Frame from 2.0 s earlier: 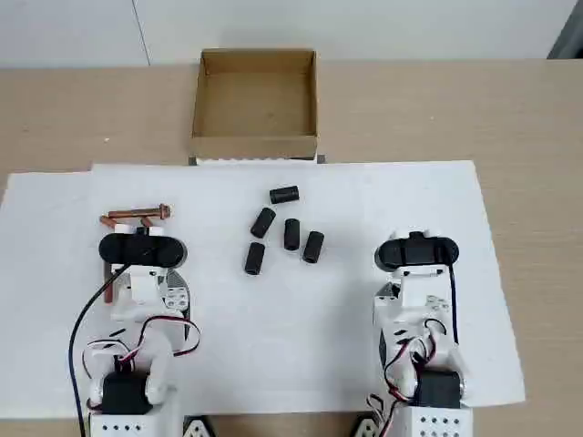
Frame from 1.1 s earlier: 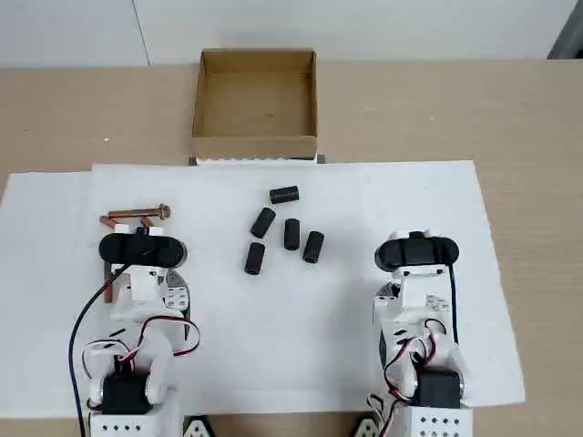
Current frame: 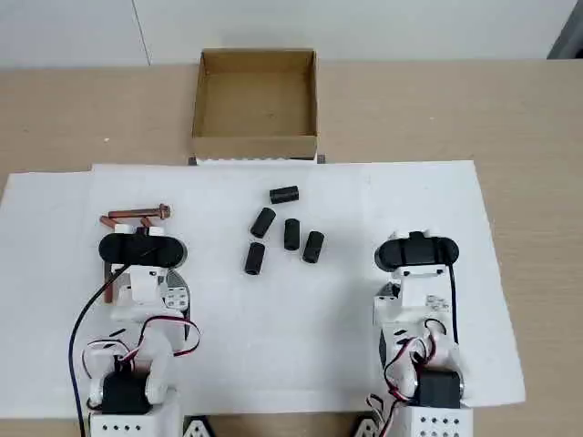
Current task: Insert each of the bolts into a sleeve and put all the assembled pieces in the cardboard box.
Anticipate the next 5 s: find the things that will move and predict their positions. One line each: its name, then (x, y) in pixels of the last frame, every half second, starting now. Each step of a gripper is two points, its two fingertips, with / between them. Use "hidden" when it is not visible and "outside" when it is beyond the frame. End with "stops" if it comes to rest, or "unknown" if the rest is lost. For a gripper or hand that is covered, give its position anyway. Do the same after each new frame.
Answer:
left gripper: (155, 254)/(163, 254) (169, 253)/(177, 254) (155, 243)/(163, 244) (150, 235)/(159, 236) (146, 233)/(154, 234) (136, 234)/(145, 235) (127, 235)/(136, 236) (121, 235)/(130, 236) (117, 237)/(127, 237) stops
right gripper: (397, 264)/(405, 264) (397, 264)/(405, 264) (397, 264)/(405, 264) (397, 264)/(405, 264) (396, 256)/(405, 256) (395, 244)/(405, 244) (394, 231)/(404, 231) (336, 227)/(355, 226) (299, 227)/(325, 227) (298, 231)/(326, 233) (298, 236)/(326, 239)

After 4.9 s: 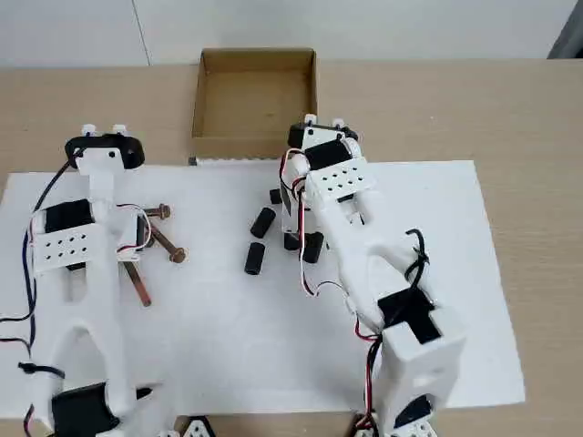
black sleeve: (313, 247) (313, 247) (312, 247) (318, 226) (378, 246) (397, 247) (401, 247) (401, 247) hidden hidden (396, 270)
copper-coloured bolt: hidden hidden hidden (108, 270) (108, 270) (108, 270) (108, 270) (103, 270) hidden hidden (116, 260)
left gripper: (117, 239)/(129, 239) (117, 239)/(130, 239) (117, 239)/(130, 239) (106, 232)/(122, 231) (94, 244)/(114, 241) (89, 255)/(110, 252) (93, 261)/(114, 256) (95, 266)/(110, 263) (92, 253)/(105, 251) (90, 241)/(104, 241) (105, 251)/(119, 251)
right gripper: (297, 234)/(326, 238) (300, 243)/(325, 246) (302, 243)/(322, 246) (309, 221)/(329, 225) (369, 240)/(389, 245) (388, 240)/(408, 246) (392, 240)/(412, 247) (392, 240)/(412, 247) (388, 231)/(409, 237) (384, 229)/(406, 234) (384, 264)/(407, 268)

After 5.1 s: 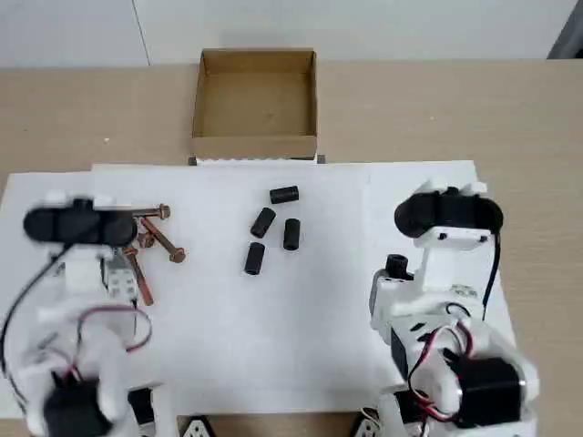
black sleeve: (396, 270) (363, 265) (326, 264) (294, 270) (286, 273) (286, 272) (287, 274) (288, 277) (288, 280) (298, 276) hidden
copper-coloured bolt: (116, 260) (161, 252) (207, 243) (242, 241) (255, 246) (258, 247) (267, 256) (281, 280) (290, 285) (301, 280) (322, 261)
left gripper: (108, 253)/(122, 253) (149, 242)/(164, 238) (191, 233)/(206, 225) (226, 231)/(242, 222) (239, 235)/(255, 226) (242, 235)/(258, 226) (251, 242)/(267, 235) (266, 267)/(281, 261) (258, 248)/(289, 260) (230, 232)/(258, 240) (184, 231)/(192, 232)
right gripper: (384, 271)/(407, 275) (352, 266)/(374, 265) (315, 267)/(336, 260) (284, 276)/(304, 264) (276, 279)/(296, 267) (276, 279)/(296, 267) (276, 280)/(296, 268) (277, 282)/(297, 269) (278, 283)/(298, 270) (286, 280)/(307, 268) (308, 255)/(329, 247)

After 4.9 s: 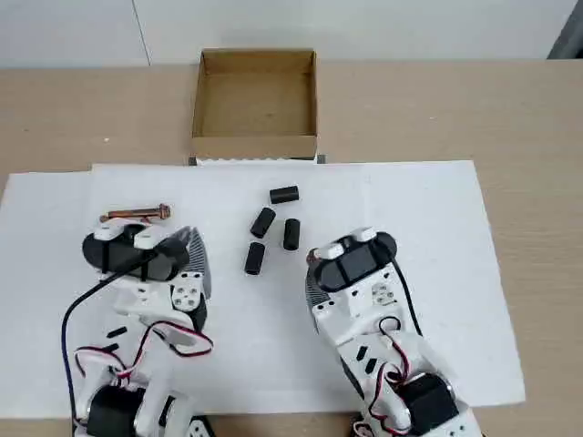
black sleeve: hidden (302, 153) (285, 118) hidden hidden hidden hidden (302, 107) hidden hidden (302, 107)
copper-coloured bolt: (325, 278) (310, 192) (288, 123) hidden hidden hidden hidden (302, 107) hidden hidden (302, 107)
left gripper: (188, 229)/(196, 229) (169, 243)/(178, 244) (165, 252)/(173, 253) stops
right gripper: (311, 271)/(332, 262) (298, 192)/(319, 185) (277, 125)/(296, 118) (273, 105)/(290, 94) (274, 108)/(295, 92) (280, 103)/(303, 88) (286, 121)/(311, 110) (291, 158)/(317, 152) (283, 207)/(310, 204) (280, 220)/(307, 217) (276, 234)/(304, 230)

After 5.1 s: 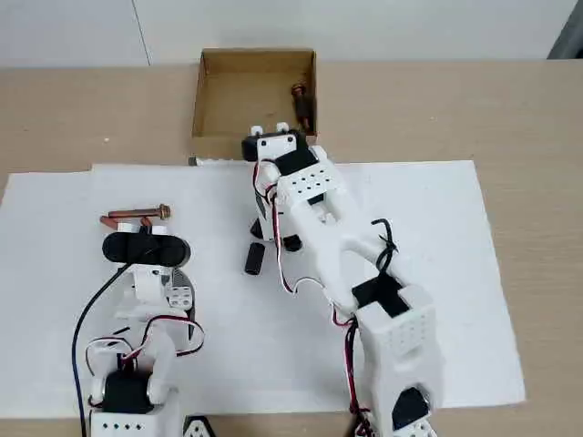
black sleeve: (291, 236) (289, 237) (287, 224) hidden (414, 281) (421, 275) (434, 275) (437, 276) (437, 276) (443, 266) (449, 274)
copper-coloured bolt: hidden hidden hidden hidden (138, 275) (138, 275) (138, 275) (138, 275) (136, 274) (140, 255) (148, 232)
left gripper: (166, 254)/(174, 255) (166, 254)/(174, 255) (162, 246)/(170, 247) (142, 239)/(152, 239) (107, 255)/(121, 252) (108, 248)/(132, 242) (118, 255)/(139, 249) (121, 260)/(145, 255) (126, 263)/(143, 260) (132, 246)/(148, 244) (140, 223)/(155, 222)
right gripper: (275, 237)/(303, 232) (277, 237)/(300, 233) (293, 210)/(314, 206) (343, 215)/(365, 215) (404, 280)/(425, 285) (409, 275)/(431, 281) (421, 274)/(443, 283) (424, 274)/(446, 284) (424, 274)/(446, 284) (430, 267)/(453, 276) (435, 272)/(461, 278)

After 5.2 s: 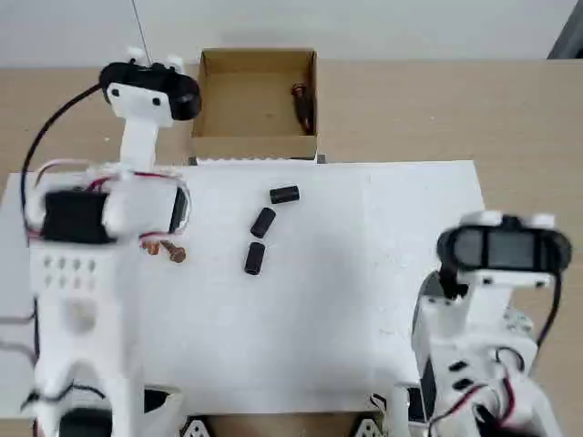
black sleeve: (452, 283) hidden hidden (299, 280) (283, 280) (280, 277) (281, 277) (281, 276) (282, 276) (286, 275) (298, 273)
copper-coloured bolt: (151, 224) (177, 228) (204, 237) (229, 240) (244, 240) (255, 246) (257, 249) (267, 263) (280, 276) (288, 276) (303, 278)
left gripper: (143, 214)/(159, 214) (168, 217)/(183, 216) (193, 226)/(208, 221) (214, 231)/(229, 221) (228, 232)/(243, 221) (240, 237)/(255, 226) (242, 239)/(257, 228) (253, 254)/(267, 244) (261, 265)/(281, 265) (246, 251)/(270, 262) (223, 233)/(233, 238)
right gripper: (437, 279)/(464, 282) (409, 272)/(432, 272) (350, 277)/(372, 271) (290, 286)/(310, 274) (275, 288)/(293, 273) (272, 287)/(290, 271) (273, 286)/(291, 270) (273, 285)/(291, 270) (273, 286)/(291, 270) (277, 284)/(296, 268) (288, 280)/(307, 266)

